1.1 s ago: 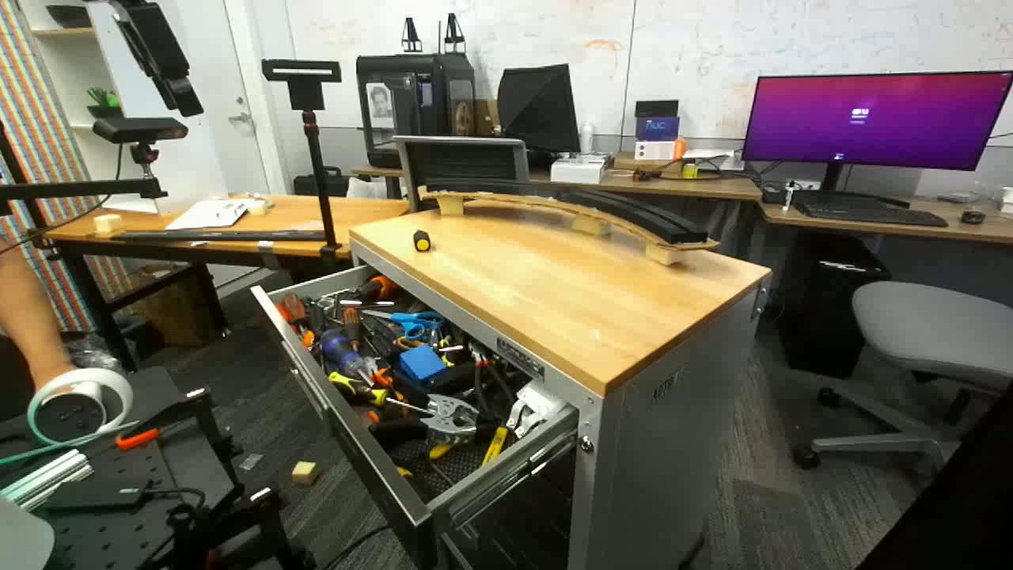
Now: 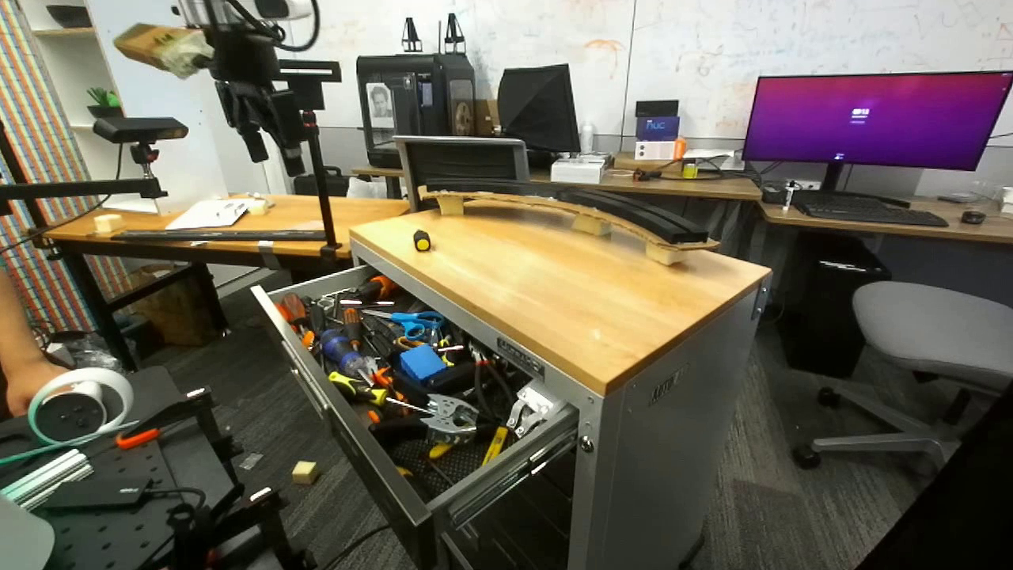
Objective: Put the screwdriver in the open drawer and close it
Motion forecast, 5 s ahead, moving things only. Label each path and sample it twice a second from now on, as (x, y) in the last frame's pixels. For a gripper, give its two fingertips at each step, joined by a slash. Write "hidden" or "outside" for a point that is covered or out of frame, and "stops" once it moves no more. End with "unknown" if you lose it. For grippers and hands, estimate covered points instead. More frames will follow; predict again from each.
black and yellow screwdriver: (421, 239) (421, 239) (421, 239) (414, 239) (375, 259) (320, 289) (295, 304) (296, 306) (296, 306) (327, 297) (362, 288)
metal tool drawer: (405, 377) (405, 377) (405, 377) (405, 377) (405, 377) (404, 378) (402, 379) (400, 380) (400, 380) (424, 368) (451, 355)
gripper: (297, 176)/(264, 163) (362, 217)/(322, 207) (425, 227)/(388, 227) (434, 244)/(409, 243) (403, 247)/(389, 244) (329, 269)/(307, 264) (335, 274)/(289, 266) (272, 323)/(236, 304) (246, 353)/(238, 342) (292, 354)/(290, 353) (349, 334)/(347, 334)

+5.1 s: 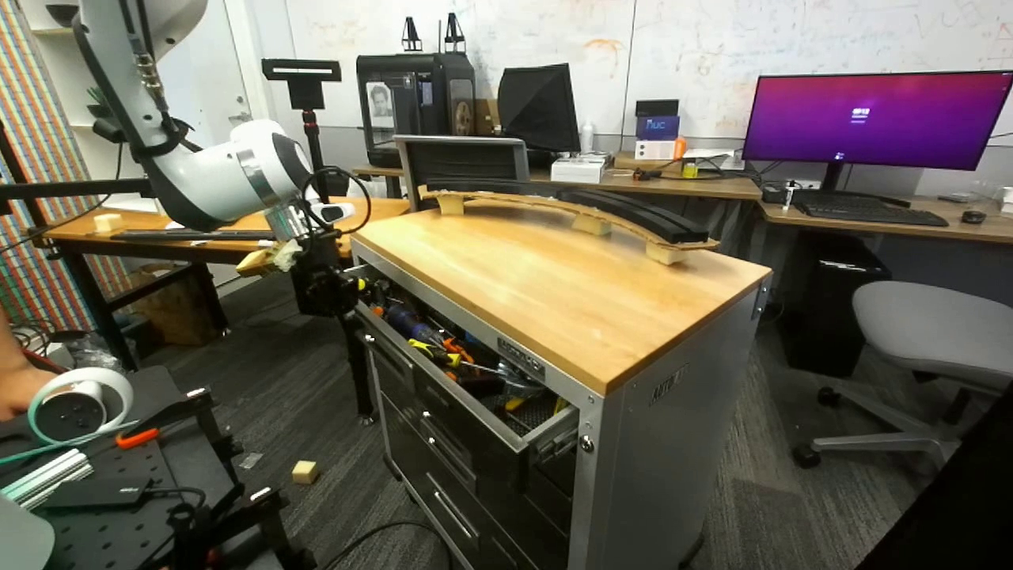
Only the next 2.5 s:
metal tool drawer: (454, 353) (470, 343) (478, 339) stops
gripper: (355, 331)/(353, 331) (386, 318)/(384, 319) (401, 306)/(399, 307) (401, 296)/(392, 301) (376, 274)/(344, 277) unknown

